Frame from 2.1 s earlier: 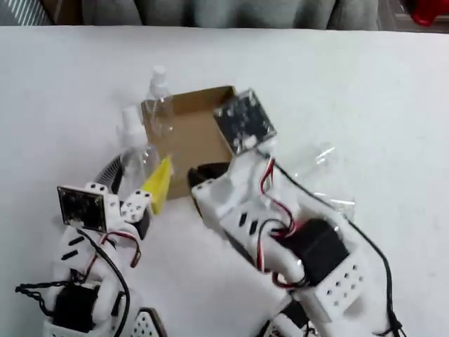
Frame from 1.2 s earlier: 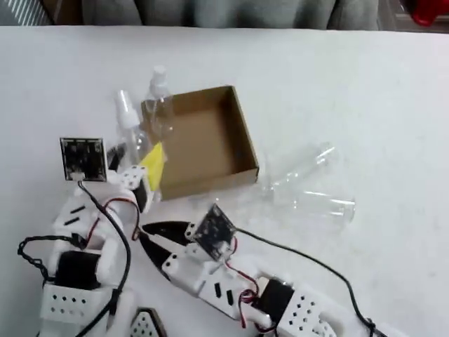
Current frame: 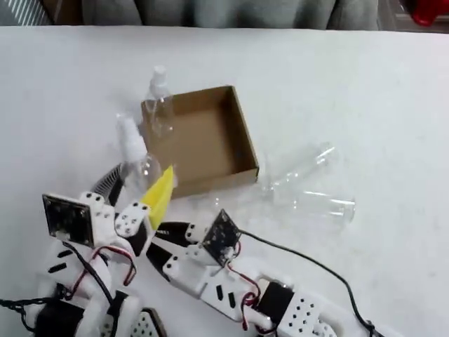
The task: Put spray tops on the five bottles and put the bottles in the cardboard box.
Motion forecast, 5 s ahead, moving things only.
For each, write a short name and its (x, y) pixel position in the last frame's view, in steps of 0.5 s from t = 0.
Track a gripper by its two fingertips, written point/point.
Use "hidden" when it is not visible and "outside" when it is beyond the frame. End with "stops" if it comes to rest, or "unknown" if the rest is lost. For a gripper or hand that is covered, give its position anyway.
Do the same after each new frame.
clear bottle with white spray top: (140, 164) (138, 170) (139, 160) (144, 140) (149, 126) (151, 118) (148, 115) (151, 115) (151, 115) (154, 115) (156, 116)
left gripper: (123, 163)/(172, 166) (123, 166)/(175, 168) (126, 157)/(173, 158) (132, 137)/(174, 137) (138, 122)/(178, 122) (139, 115)/(178, 114) (137, 113)/(174, 110) (140, 112)/(177, 110) (140, 112)/(177, 110) (142, 114)/(177, 112) (144, 115)/(177, 114)
right gripper: (138, 237)/(141, 226) (148, 226)/(152, 217) (156, 217)/(160, 210) (187, 187)/(192, 183) (221, 160)/(227, 157) (242, 146)/(249, 143) (255, 140)/(262, 138) (255, 146)/(265, 144) (249, 151)/(258, 149) stops

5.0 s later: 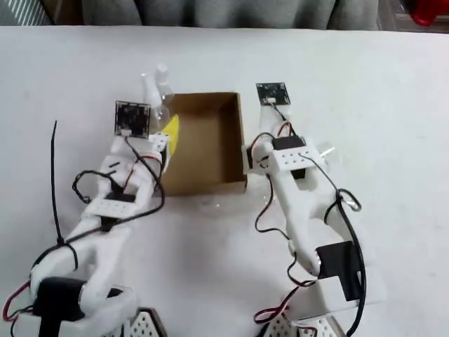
clear bottle with white spray top: (156, 116) (158, 116) (159, 117) (160, 117) (158, 117) (157, 117) (156, 120) (155, 124) (156, 124) stops
left gripper: (144, 115)/(177, 114) (146, 114)/(178, 113) (147, 114)/(180, 112) (148, 114)/(180, 112) (146, 113)/(178, 111) (145, 113)/(177, 111) (142, 114)/(180, 112) (138, 114)/(183, 114) (140, 116)/(185, 118) (140, 117)/(187, 122) (140, 118)/(189, 125)

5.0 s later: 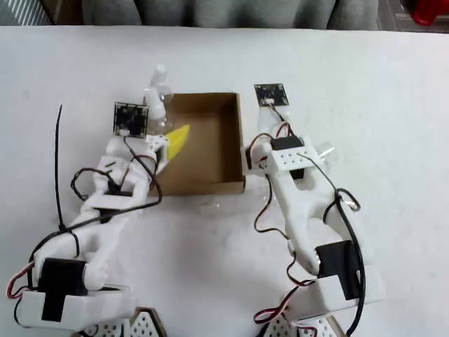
left gripper: (140, 118)/(189, 125) (138, 121)/(189, 130) (129, 135)/(185, 151) (89, 160)/(146, 170) (70, 185)/(127, 187) (73, 197)/(128, 196) (74, 199)/(128, 198) (75, 199)/(129, 199) (77, 199)/(129, 200) (77, 199)/(130, 201) (67, 194)/(122, 196)
right gripper: (246, 154)/(255, 152) (246, 154)/(255, 152) (246, 154)/(255, 152) (246, 154)/(255, 152) (253, 160)/(262, 158) (270, 176)/(279, 173) (275, 189)/(282, 184) (265, 200)/(270, 192) (249, 212)/(254, 204) (229, 219)/(236, 212) (225, 224)/(232, 217)

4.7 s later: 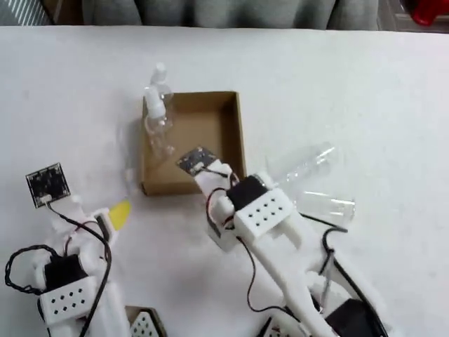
left gripper: (77, 199)/(129, 200) (60, 191)/(117, 194) (1, 186)/(58, 183) outside outside outside outside outside outside outside outside
right gripper: (227, 222)/(234, 215) (223, 226)/(230, 218) (199, 226)/(206, 218) (135, 258)/(139, 248) (77, 263)/(81, 253) (64, 257)/(70, 245) (81, 255)/(90, 241) (83, 265)/(93, 249) (80, 272)/(89, 258) (85, 266)/(89, 257) (96, 255)/(101, 247)

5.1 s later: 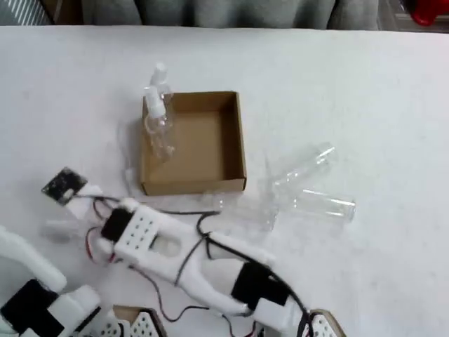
white spray top with tube: (128, 171) (128, 171) (128, 171) (128, 171) (128, 171) (128, 171) (128, 171) (128, 171) (128, 171) (130, 172) (113, 177)
left gripper: outside (8, 138)/(65, 149) (65, 156)/(127, 178) (92, 167)/(150, 191) (95, 171)/(154, 190) (90, 169)/(150, 185) (77, 156)/(139, 173) (83, 146)/(136, 161) (99, 139)/(133, 149) (115, 144)/(131, 148) (97, 153)/(107, 154)
right gripper: (98, 253)/(103, 244) (167, 220)/(173, 213) (253, 220)/(259, 213) (336, 236)/(341, 229) (388, 257)/(393, 250) (401, 259)/(405, 252) (410, 259)/(415, 252) (415, 261)/(420, 254) stops

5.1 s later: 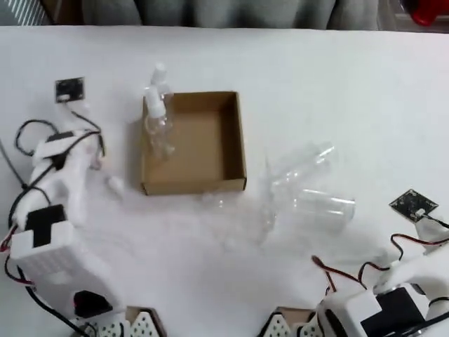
white spray top with tube: (109, 178) (59, 211) (44, 222) (42, 225) hidden hidden hidden hidden hidden hidden hidden
left gripper: (91, 154)/(101, 155) (35, 180)/(48, 177) (15, 188)/(46, 184) (16, 201)/(35, 198) (49, 225)/(61, 226) (55, 233)/(66, 235) (65, 230)/(75, 233) (75, 227)/(85, 231) (75, 222)/(85, 226) (72, 213)/(83, 217) (70, 203)/(81, 206)

